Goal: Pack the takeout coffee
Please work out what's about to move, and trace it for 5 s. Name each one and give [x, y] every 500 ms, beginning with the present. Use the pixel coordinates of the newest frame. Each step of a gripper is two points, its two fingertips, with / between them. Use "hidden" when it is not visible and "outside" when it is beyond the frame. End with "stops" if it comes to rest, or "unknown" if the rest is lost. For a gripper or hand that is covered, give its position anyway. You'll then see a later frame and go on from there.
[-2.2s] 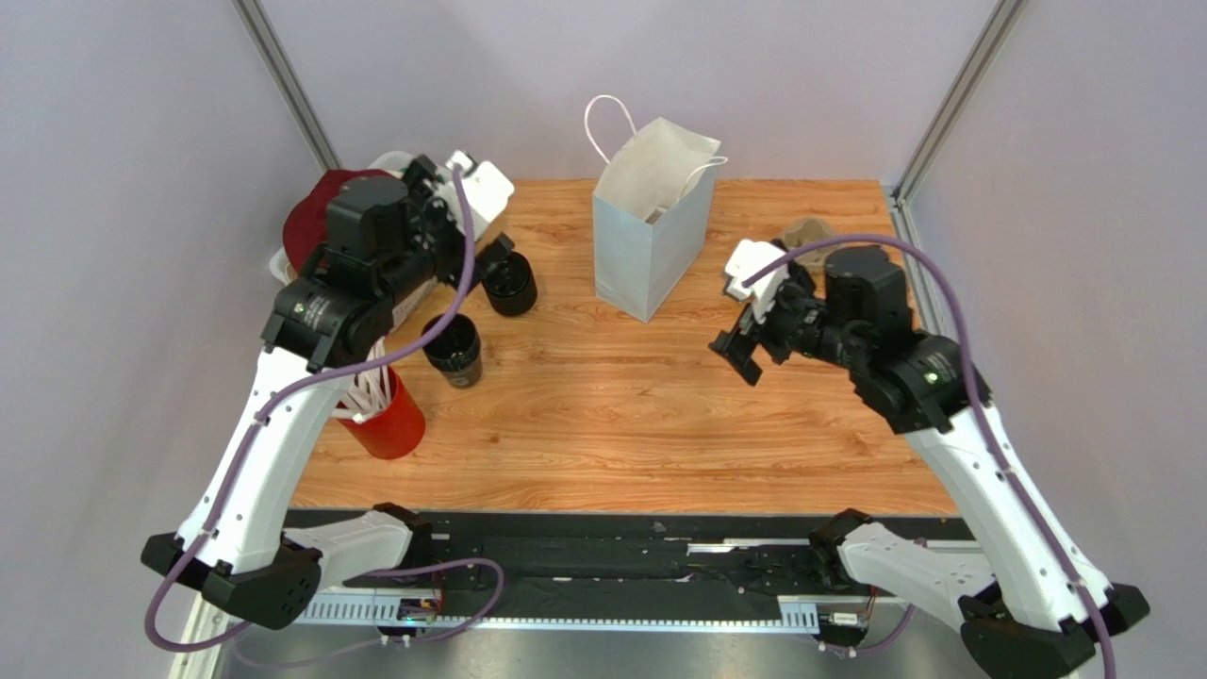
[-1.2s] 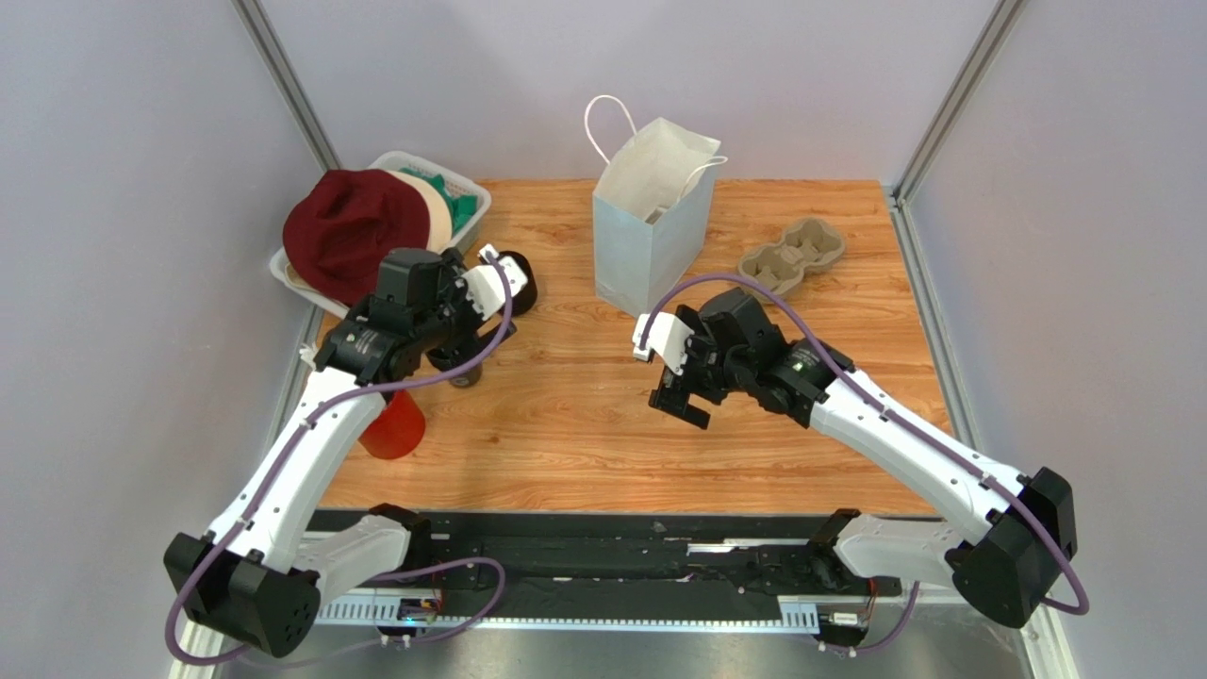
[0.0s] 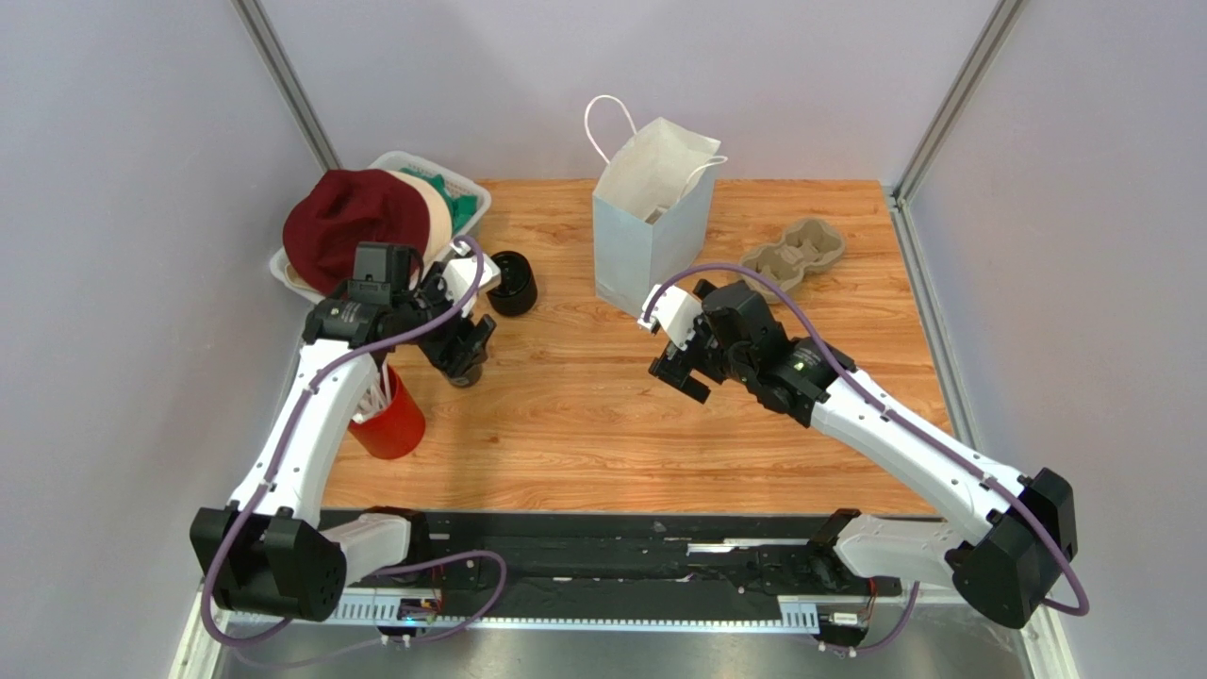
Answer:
robot's left gripper: [456, 323]/[485, 357] [465, 337]/[485, 358] stops

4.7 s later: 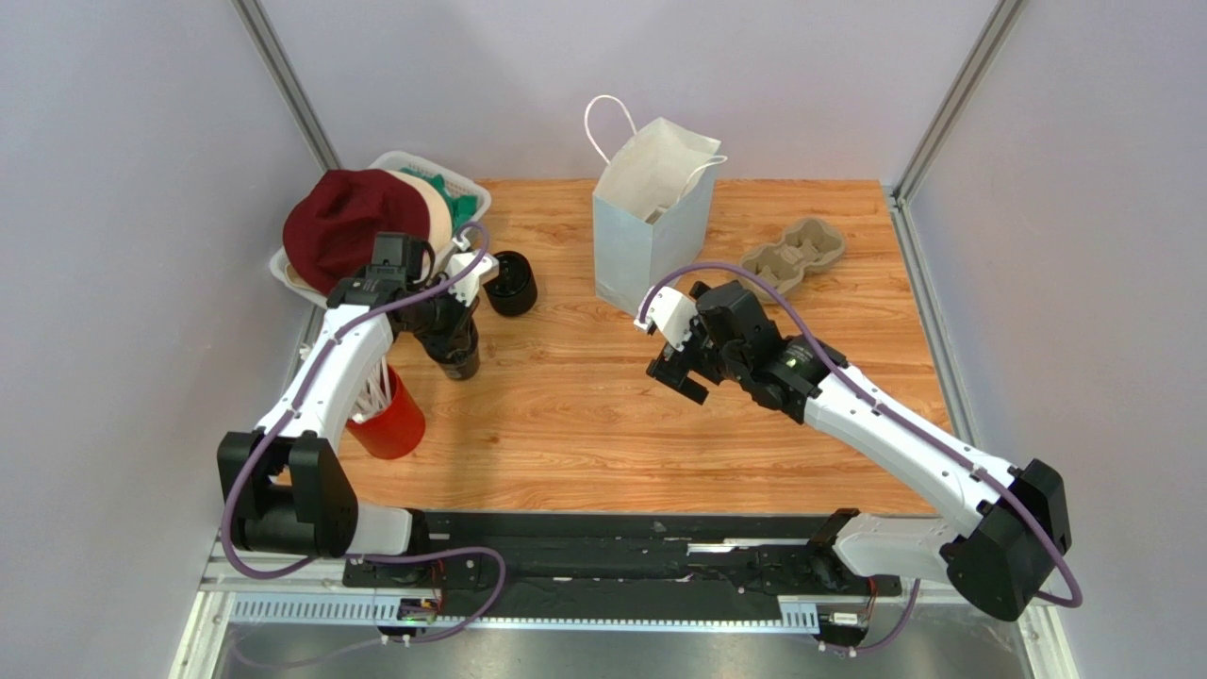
dark translucent coffee cup: [451, 345] [449, 336] [446, 326] [443, 315] [436, 283] [501, 292] [568, 332] [634, 376] [658, 404] stops
robot's left gripper: [467, 345]/[467, 345] [461, 336]/[461, 336] [458, 325]/[458, 325] [453, 314]/[453, 314] [445, 286]/[445, 286] [495, 299]/[495, 299] [574, 343]/[574, 343] [634, 388]/[634, 388] [663, 421]/[663, 421] stops
robot's right gripper: [679, 374]/[708, 322] [679, 374]/[708, 322] [679, 374]/[708, 322] [680, 374]/[708, 322] [681, 371]/[710, 320] [687, 357]/[721, 308] [729, 324]/[775, 286] [772, 307]/[824, 278] [786, 302]/[840, 277] stops

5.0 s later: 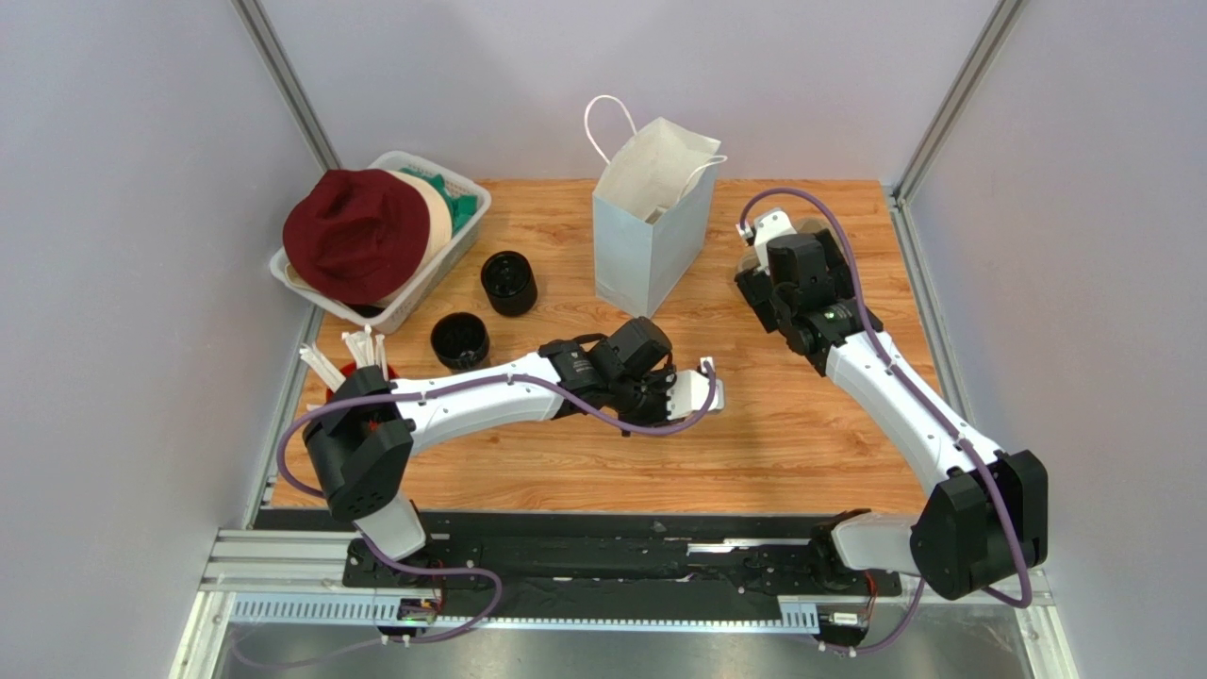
robot's left gripper: [664, 424]/[664, 424] [662, 418]/[663, 424] [660, 398]/[662, 428] [630, 321]/[644, 373] [548, 258]/[582, 296] [522, 260]/[558, 284] [513, 263]/[544, 281] [516, 272]/[538, 284] stops

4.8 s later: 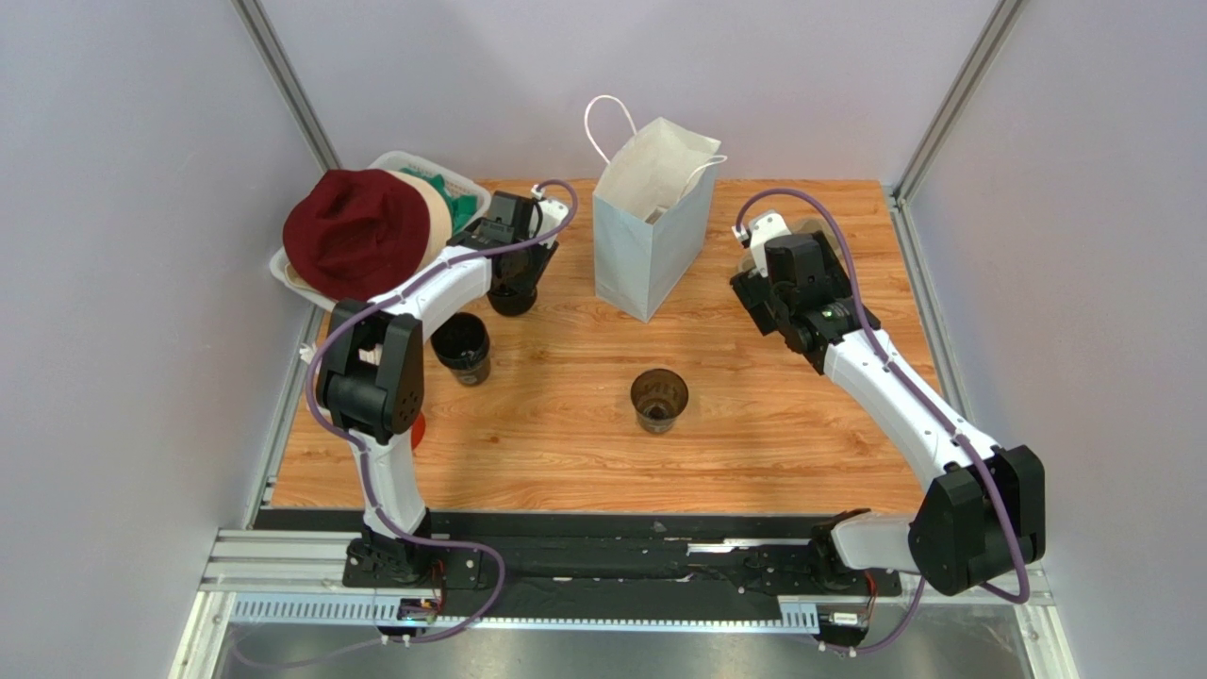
black cup lid: [507, 274] [507, 274] [507, 274] [507, 274] [507, 274] [507, 274] [507, 274] [506, 265] [507, 239] [528, 220] [556, 209]
robot's left gripper: [520, 276]/[533, 283] [522, 277]/[532, 282] [523, 281]/[533, 287] [524, 282]/[531, 285] [524, 277]/[528, 279] [523, 275]/[529, 278] [523, 276]/[528, 279] [524, 278]/[525, 279] [525, 242]/[526, 243] [546, 241]/[547, 242] [562, 223]/[562, 224]
robot's right gripper: [776, 306]/[830, 280] [776, 306]/[829, 280] [776, 307]/[828, 281] [776, 307]/[828, 281] [776, 307]/[828, 281] [776, 307]/[828, 281] [775, 307]/[828, 281] [775, 307]/[828, 281] [773, 308]/[826, 281] [728, 314]/[777, 273] [669, 326]/[695, 262]

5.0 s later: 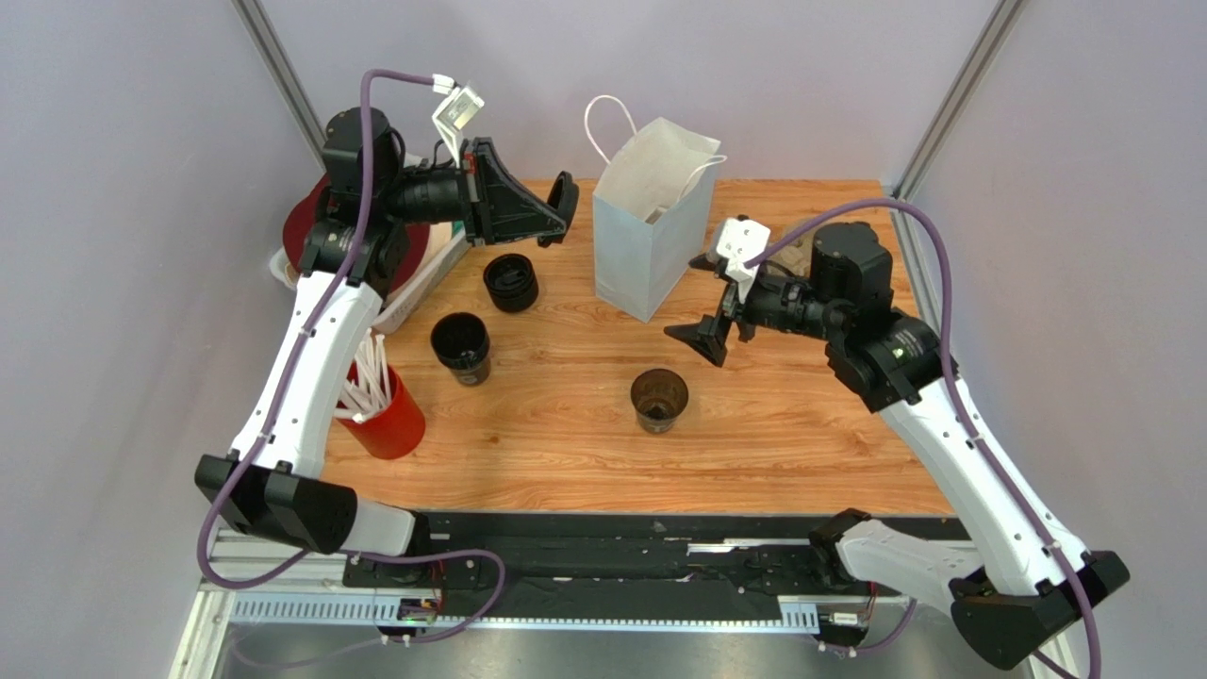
black cup lid: [558, 208] [573, 248] [588, 291] [592, 320] [592, 335] [594, 347] [589, 364] [602, 390] [609, 390] [603, 394] [599, 397]
robot's left gripper: [563, 221]/[563, 222] [565, 243]/[565, 243] [591, 302]/[590, 302] [592, 330]/[592, 330] [591, 336]/[591, 336] [592, 348]/[592, 348] [596, 346]/[588, 349] [610, 294]/[596, 298] [584, 279]/[561, 297] [537, 280]/[497, 354] [494, 228]/[480, 301]
robot's right gripper: [665, 328]/[689, 264] [653, 302]/[663, 223] [632, 324]/[628, 250] [620, 343]/[607, 271] [612, 365]/[592, 307] [602, 356]/[591, 326] [605, 364]/[600, 352] [619, 389]/[613, 378] [629, 391]/[624, 379] [624, 392]/[619, 379] [618, 401]/[613, 388]

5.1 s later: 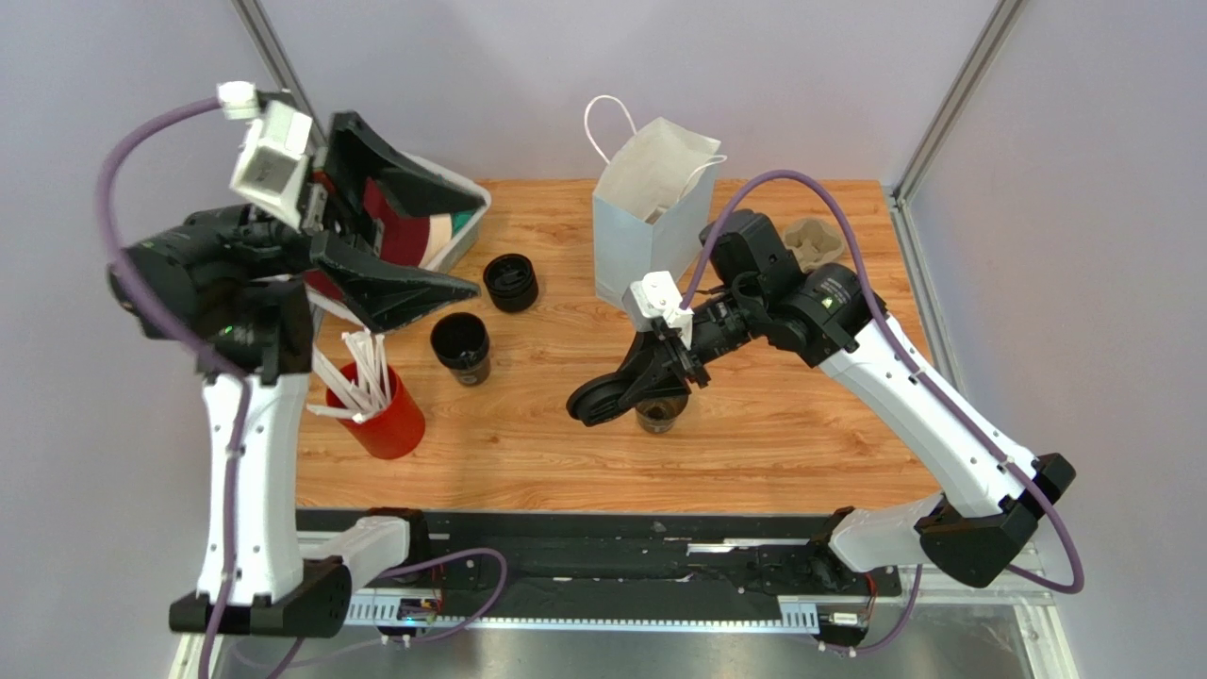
robot's left gripper: [481, 202]/[478, 284] [446, 200]/[490, 249] [490, 293]/[518, 348] [556, 346]/[564, 400] [580, 355]/[585, 407] [591, 363]/[594, 414] [589, 359]/[594, 409] [586, 357]/[593, 411] [582, 355]/[590, 408] [590, 362]/[596, 408] [594, 381]/[595, 398]

